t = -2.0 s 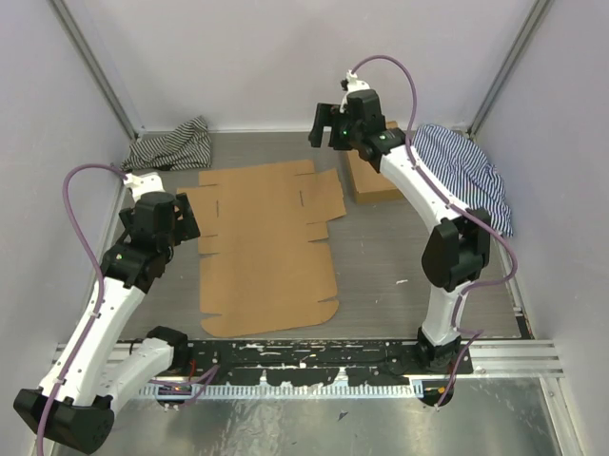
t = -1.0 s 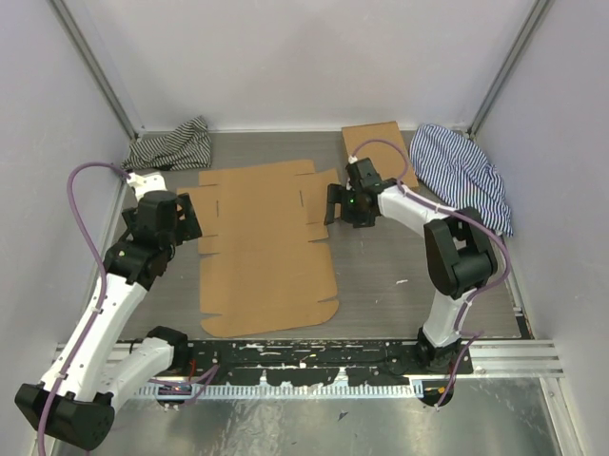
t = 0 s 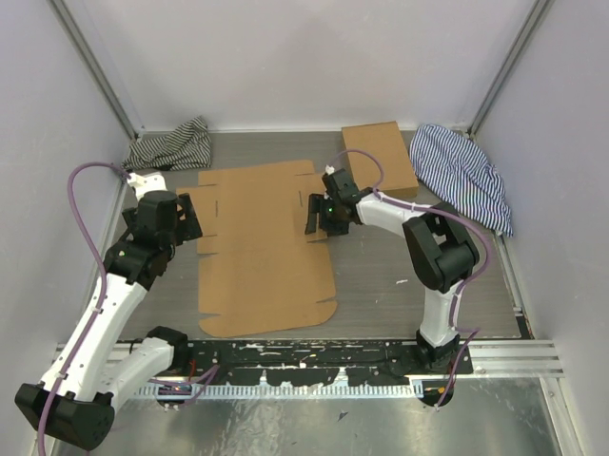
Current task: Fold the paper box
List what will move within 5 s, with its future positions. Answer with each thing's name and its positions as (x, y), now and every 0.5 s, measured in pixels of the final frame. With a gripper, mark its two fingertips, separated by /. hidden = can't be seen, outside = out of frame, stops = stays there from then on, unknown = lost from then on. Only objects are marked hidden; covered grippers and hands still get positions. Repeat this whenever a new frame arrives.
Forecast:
robot's left gripper: (155, 231)/(190, 221) (155, 231)/(190, 221) (156, 231)/(191, 222) (161, 233)/(195, 224) (188, 256)/(217, 242) (197, 254)/(225, 241) (200, 242)/(226, 231) (207, 237)/(229, 228) (211, 233)/(229, 225) (230, 237)/(246, 229) (237, 239)/(252, 231)
robot's right gripper: (307, 232)/(327, 234) (304, 230)/(321, 232) (297, 222)/(310, 223) (307, 228)/(308, 228) (316, 226)/(316, 226) (316, 230)/(317, 230) (316, 231)/(317, 231) (318, 231)/(318, 231) (319, 231)/(320, 231) (314, 233)/(317, 233) (304, 238)/(314, 237)

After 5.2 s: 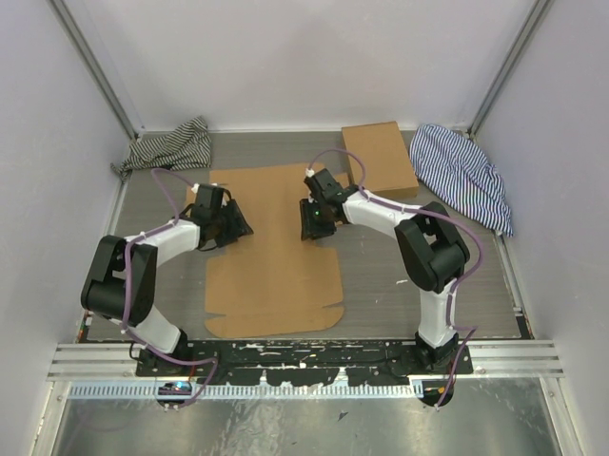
robot's left gripper: (238, 239)/(252, 231) (237, 240)/(251, 233) (230, 234)/(249, 226) (205, 198)/(226, 186) (219, 187)/(235, 176) (238, 199)/(253, 190) stops
robot's right gripper: (302, 239)/(313, 238) (290, 242)/(308, 240) (288, 231)/(307, 228) (303, 173)/(323, 173) (299, 172)/(321, 171) (298, 169)/(320, 167) (296, 167)/(316, 167) (295, 165)/(315, 166) (278, 160)/(296, 162) (279, 175)/(296, 177) (289, 164)/(307, 166)

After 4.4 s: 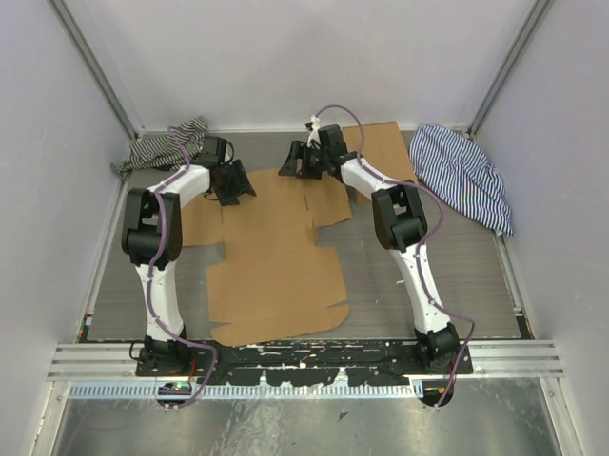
robot's left gripper: (239, 202)/(254, 194) (240, 202)/(255, 194) (240, 203)/(255, 195) (240, 203)/(255, 195) (240, 203)/(255, 195) (240, 203)/(255, 195) (240, 203)/(255, 195) (215, 198)/(231, 186) (197, 180)/(214, 169) (192, 189)/(209, 179) (200, 186)/(216, 177)
robot's right gripper: (279, 175)/(295, 177) (287, 167)/(305, 169) (301, 156)/(320, 159) (299, 166)/(316, 169) (292, 170)/(308, 173) (280, 170)/(297, 171) stops

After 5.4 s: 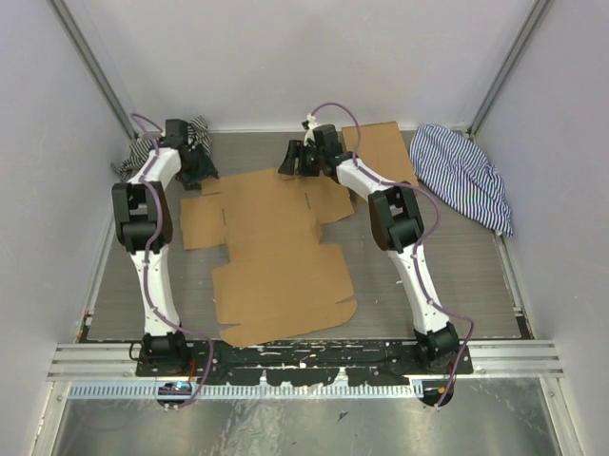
robot's left gripper: (202, 186)/(218, 176) (218, 173)/(232, 163) (230, 178)/(243, 169) (218, 177)/(234, 168) (210, 174)/(227, 166) (209, 178)/(226, 170) (210, 168)/(227, 159) (216, 141)/(237, 136) (237, 144)/(258, 150) (258, 170)/(270, 175) (270, 190)/(280, 195)
robot's right gripper: (278, 173)/(294, 173) (280, 171)/(296, 172) (280, 172)/(296, 173) (284, 172)/(303, 172) (298, 173)/(320, 170) (308, 169)/(323, 167) (314, 168)/(315, 168) (314, 151)/(314, 151) (303, 168)/(304, 168) (312, 188)/(313, 187) (314, 189)/(315, 188)

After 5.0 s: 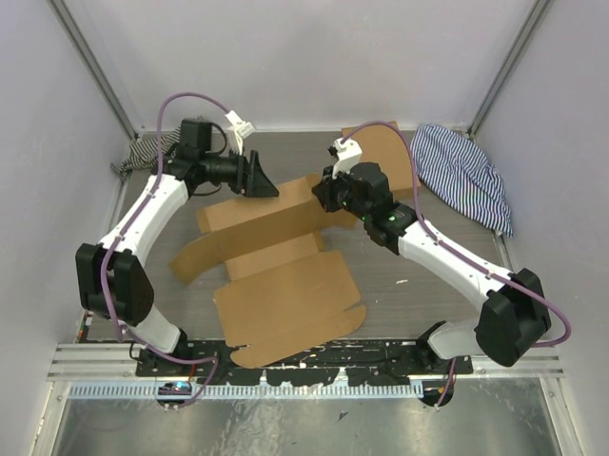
flat brown cardboard box blank: (275, 263) (279, 271) (297, 278) (291, 280) (284, 274) (285, 273) (286, 273) (286, 274) (287, 275) (289, 278) (292, 282)
robot's left gripper: (269, 189)/(279, 193) (273, 200)/(275, 201) (273, 208)/(273, 208) (267, 208)/(267, 208) (259, 205)/(259, 205) (261, 205)/(261, 205) (263, 208)/(263, 208) (265, 207)/(265, 207) (265, 208)/(265, 208) (269, 208)/(269, 208) (276, 211)/(276, 211)
robot's right gripper: (314, 189)/(315, 188) (309, 193)/(330, 186) (343, 180)/(370, 177) (378, 169)/(404, 173) (364, 166)/(386, 168) (358, 170)/(376, 171) (350, 175)/(365, 177) (347, 172)/(360, 172) (326, 174)/(337, 174) (322, 192)/(330, 191) (328, 210)/(336, 205)

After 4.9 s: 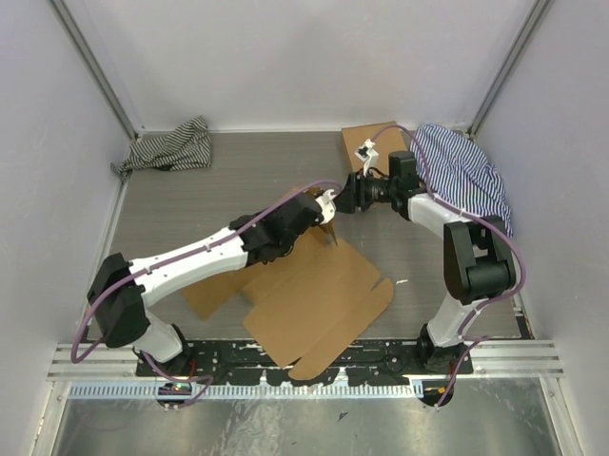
flat brown cardboard box blank: (291, 282) (294, 283) (308, 290) (309, 292) (310, 293) (309, 292) (309, 291) (309, 291) (311, 291) (313, 294) (313, 296)
robot's left gripper: (274, 211)/(274, 211) (278, 214)/(278, 214) (279, 220)/(279, 220) (286, 224)/(286, 224) (293, 222)/(293, 223) (292, 222)/(295, 229) (289, 224)/(289, 224) (292, 224)/(292, 224) (296, 230)/(296, 230) (309, 237)/(309, 237) (311, 242)/(311, 242)
robot's right gripper: (327, 207)/(336, 203) (324, 223)/(333, 217) (322, 225)/(331, 216) (322, 229)/(330, 221) (327, 230)/(336, 219) (328, 229)/(338, 219) (330, 228)/(341, 218) (336, 224)/(345, 214) (359, 194)/(370, 190) (338, 190)/(348, 189) (340, 212)/(348, 208)

